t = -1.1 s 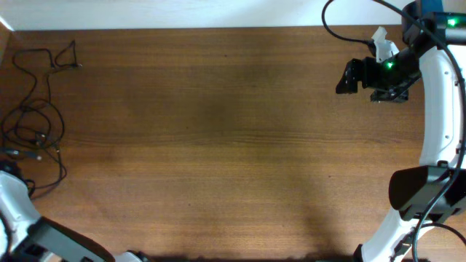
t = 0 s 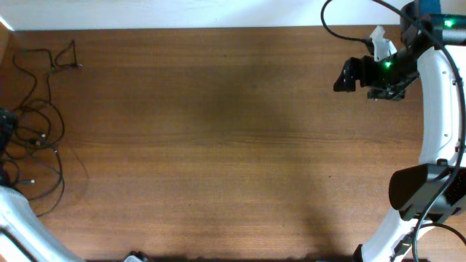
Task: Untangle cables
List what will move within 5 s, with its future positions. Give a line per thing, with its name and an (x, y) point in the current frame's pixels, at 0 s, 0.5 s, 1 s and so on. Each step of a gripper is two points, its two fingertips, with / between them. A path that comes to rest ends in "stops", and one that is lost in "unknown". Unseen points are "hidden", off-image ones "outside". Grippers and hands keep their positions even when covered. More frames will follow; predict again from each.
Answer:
robot's left gripper: outside (26, 84)/(67, 74) (55, 84)/(99, 81) stops
robot's right gripper: (335, 88)/(366, 95) (351, 88)/(388, 88) (362, 108)/(406, 105) (365, 114)/(412, 110) (367, 102)/(413, 97) (351, 75)/(401, 61) (337, 119)/(381, 105) (329, 155)/(370, 143) (323, 165)/(361, 154) stops

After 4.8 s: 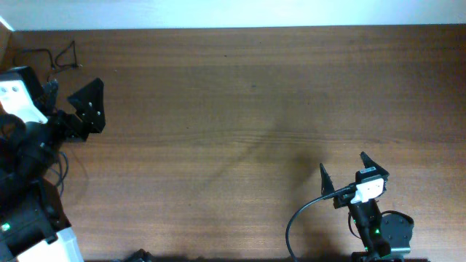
robot's left gripper: (56, 84)/(99, 82) (65, 92)/(105, 89) (106, 123)/(148, 132) (115, 140)/(156, 147) (121, 149)/(163, 154) (126, 154)/(167, 158) (126, 158)/(166, 162) stops

